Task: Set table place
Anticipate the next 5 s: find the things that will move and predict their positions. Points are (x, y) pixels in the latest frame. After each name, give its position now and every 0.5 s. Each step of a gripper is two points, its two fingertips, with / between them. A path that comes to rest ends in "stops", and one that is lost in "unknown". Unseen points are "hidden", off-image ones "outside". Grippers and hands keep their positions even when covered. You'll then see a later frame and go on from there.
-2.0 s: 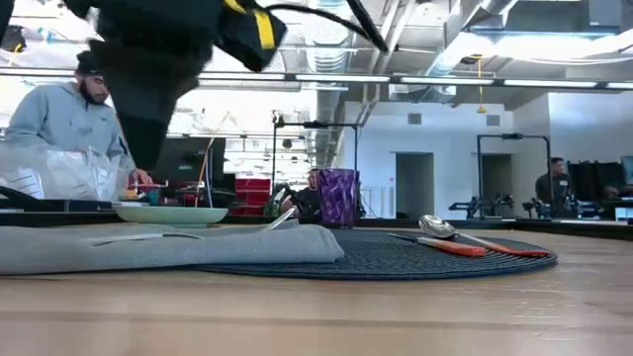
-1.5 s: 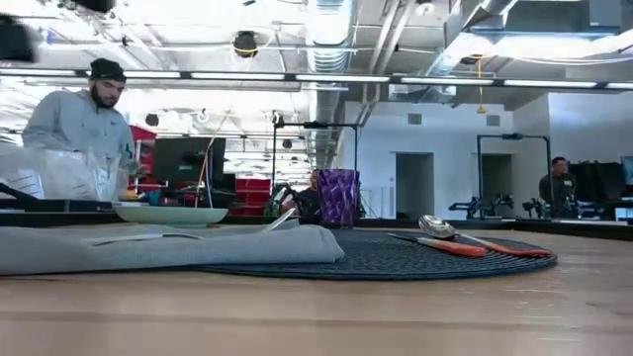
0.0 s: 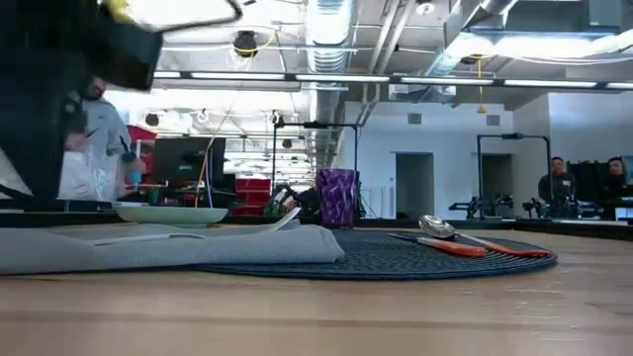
gray folded napkin: (158, 248) (158, 248) (158, 248) (158, 248) (155, 248) (150, 244) (177, 240) (218, 238) (264, 232) (284, 216) (276, 227)
fork with orange handle: (200, 232) (200, 232) (200, 232) (200, 232) (199, 232) (202, 230) (223, 225) (255, 222) (294, 224) (321, 231) (330, 235)
dark round woven placemat: (351, 253) (351, 253) (351, 253) (351, 253) (350, 253) (348, 250) (356, 246) (375, 243) (394, 244) stops
knife with orange handle: (439, 244) (439, 244) (439, 244) (439, 244) (439, 244) (433, 244) (416, 242) (426, 242) (457, 242) (463, 242) (467, 243)
spoon with orange handle: (477, 239) (477, 239) (477, 239) (477, 239) (476, 239) (473, 238) (466, 236) (476, 235) (499, 236) (502, 236) (504, 237)
left gripper: (47, 204)/(40, 200) (27, 219)/(23, 214) (54, 227)/(49, 222) (58, 236)/(53, 229) (51, 236)/(49, 231) (60, 235)/(58, 232) (103, 233)/(100, 232) (163, 229)/(159, 230) (223, 210)/(218, 212) (243, 172)/(237, 174) (214, 192)/(208, 195)

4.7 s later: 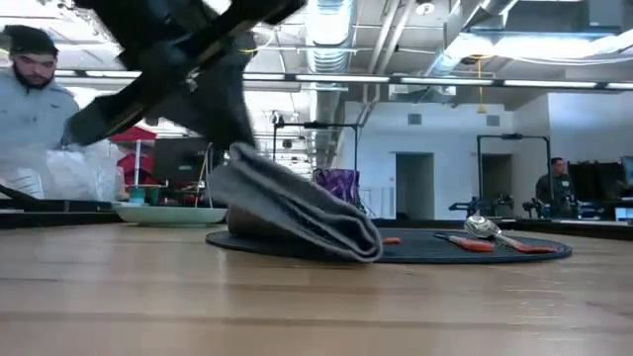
gray folded napkin: (293, 210) (265, 238) (257, 251) stops
left gripper: (251, 156)/(245, 159) (190, 216)/(184, 220) (181, 238)/(141, 256) (256, 158)/(195, 194) (313, 152)/(278, 166) (360, 169)/(323, 179) (344, 180)/(320, 191) (328, 189)/(304, 199) (321, 202)/(295, 206) (327, 228)/(299, 233) (326, 229)/(301, 233)

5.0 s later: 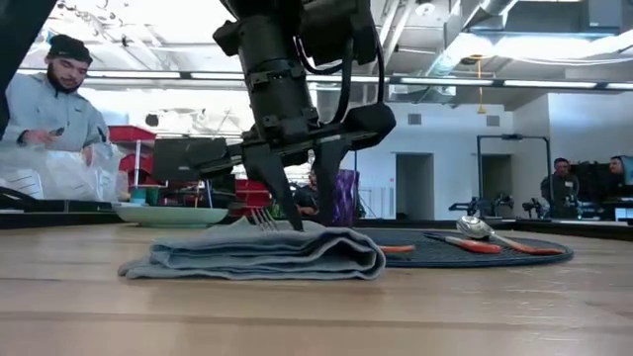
gray folded napkin: (257, 251) (257, 251) (255, 251) (240, 251) (221, 251) (202, 250) stops
fork with orange handle: (330, 236) (336, 234) (340, 212) (312, 189) (276, 165) (240, 141) (241, 169) (242, 196) (259, 211) (259, 220) (254, 229)
left gripper: (326, 229)/(301, 233) (320, 230)/(311, 233) (336, 208)/(330, 212) (322, 180)/(316, 182) (300, 150)/(294, 150) (279, 121)/(272, 119) (274, 151)/(268, 149) (269, 182)/(263, 180) (289, 203)/(282, 201) (286, 215)/(279, 213) (288, 213)/(269, 223)

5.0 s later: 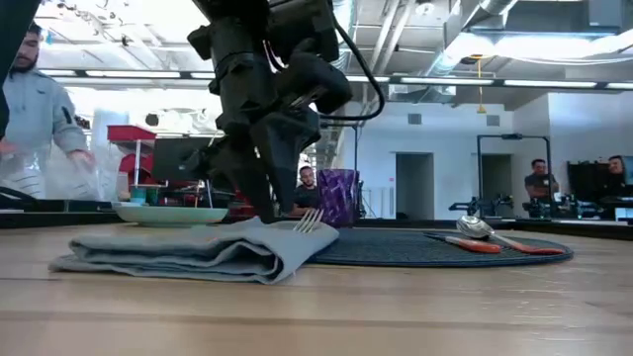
gray folded napkin: (202, 250) (202, 250) (202, 250) (202, 250) (202, 250) (202, 250) (202, 250) (202, 250) (199, 251) (182, 255) (166, 259)
fork with orange handle: (254, 229) (254, 229) (254, 229) (254, 229) (254, 229) (254, 229) (254, 229) (254, 229) (253, 230) (246, 231) (238, 232)
dark round woven placemat: (390, 247) (390, 247) (390, 247) (390, 247) (390, 247) (390, 247) (390, 247) (390, 247) (388, 247) (381, 248) (373, 249)
knife with orange handle: (466, 243) (466, 243) (466, 243) (466, 243) (466, 243) (466, 243) (466, 243) (466, 243) (464, 243) (458, 243) (451, 243)
spoon with orange handle: (502, 237) (502, 237) (502, 237) (502, 237) (502, 237) (502, 237) (502, 237) (502, 237) (501, 237) (493, 237) (485, 237)
left gripper: (288, 213)/(269, 223) (347, 160)/(321, 173) (272, 201)/(251, 199) (359, 127)/(344, 144) (335, 78)/(324, 96) (237, 45)/(227, 52) (160, 19)/(153, 16) (173, 21)/(165, 18) (192, 52)/(185, 49) (209, 66)/(202, 63) (226, 80)/(220, 77)
right gripper: outside outside outside outside outside outside (394, 39)/(398, 36) (380, 146)/(384, 143) (394, 197)/(398, 194) (395, 214)/(399, 212) (397, 231)/(401, 229)

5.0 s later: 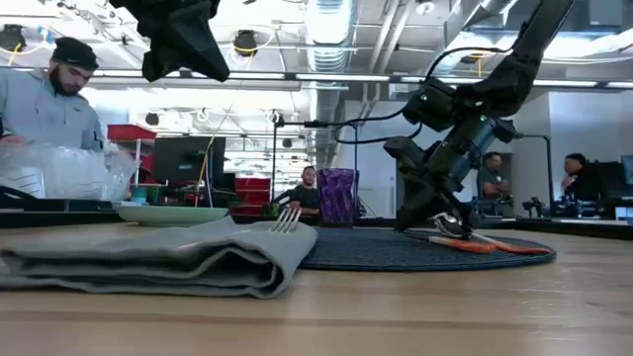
gray folded napkin: (166, 259) (166, 259) (166, 259) (165, 260) (160, 262) (155, 265) (128, 257) (119, 250) stops
fork with orange handle: (238, 232) (238, 232) (238, 232) (238, 233) (238, 233) (238, 234) (201, 232) (186, 229) stops
dark round woven placemat: (373, 249) (373, 249) (373, 249) (373, 249) (375, 250) (376, 250) (348, 249) (334, 247) stops
knife with orange handle: (451, 243) (451, 243) (451, 243) (451, 243) (453, 243) (455, 243) (436, 244) (417, 244) stops
spoon with orange handle: (485, 237) (485, 237) (485, 237) (485, 237) (487, 238) (489, 238) (469, 238) (453, 236) stops
left gripper: (226, 80)/(220, 77) (226, 80)/(220, 77) (226, 81)/(220, 78) (222, 96)/(216, 93) (201, 167)/(195, 163) (180, 237)/(175, 232) (131, 233)/(127, 228) (89, 229)/(86, 224) (113, 231)/(109, 226) (137, 232)/(132, 228) (161, 233)/(155, 229)
right gripper: (397, 231)/(401, 229) (400, 213)/(404, 211) (410, 222)/(414, 220) (422, 232)/(426, 230) stops

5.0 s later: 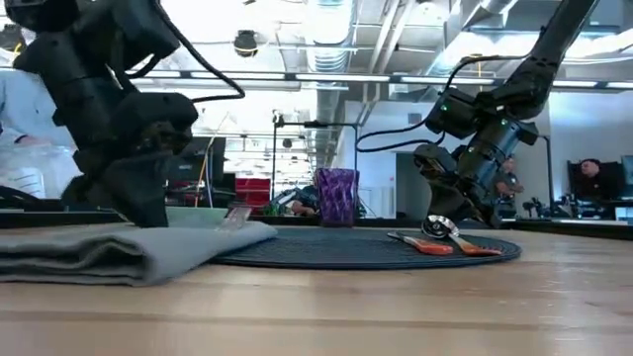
gray folded napkin: (117, 252) (96, 247) (76, 241) (59, 236) stops
fork with orange handle: (184, 229) (139, 228) (95, 226) (59, 224) stops
dark round woven placemat: (337, 247) (329, 246) (320, 245) (313, 244) (312, 244) (326, 245) (332, 245) (329, 252) (326, 258) (331, 259) (349, 253)
knife with orange handle: (422, 244) (409, 244) (395, 244) (385, 244) (388, 244) (403, 244) (411, 245) (424, 248) (437, 250) (445, 251) (444, 249)
spoon with orange handle: (456, 237) (447, 237) (439, 236) (432, 235) (432, 235) (444, 236) (450, 236) (461, 239) (471, 241) (478, 241) (479, 239)
left gripper: (161, 233)/(155, 229) (131, 228)/(126, 224) (101, 222)/(96, 218) (103, 213)/(98, 210) (232, 193)/(226, 191) (257, 235)/(250, 232) (264, 211)/(256, 208) (272, 231)/(265, 227) (280, 252)/(273, 246) (289, 250)/(282, 245) (298, 216)/(292, 213)
right gripper: (426, 232)/(430, 230) (427, 232)/(431, 230) (428, 232)/(432, 230) (429, 232)/(433, 230) (425, 231)/(429, 229) (428, 193)/(432, 191) (431, 193)/(435, 191) (433, 194)/(437, 192) stops

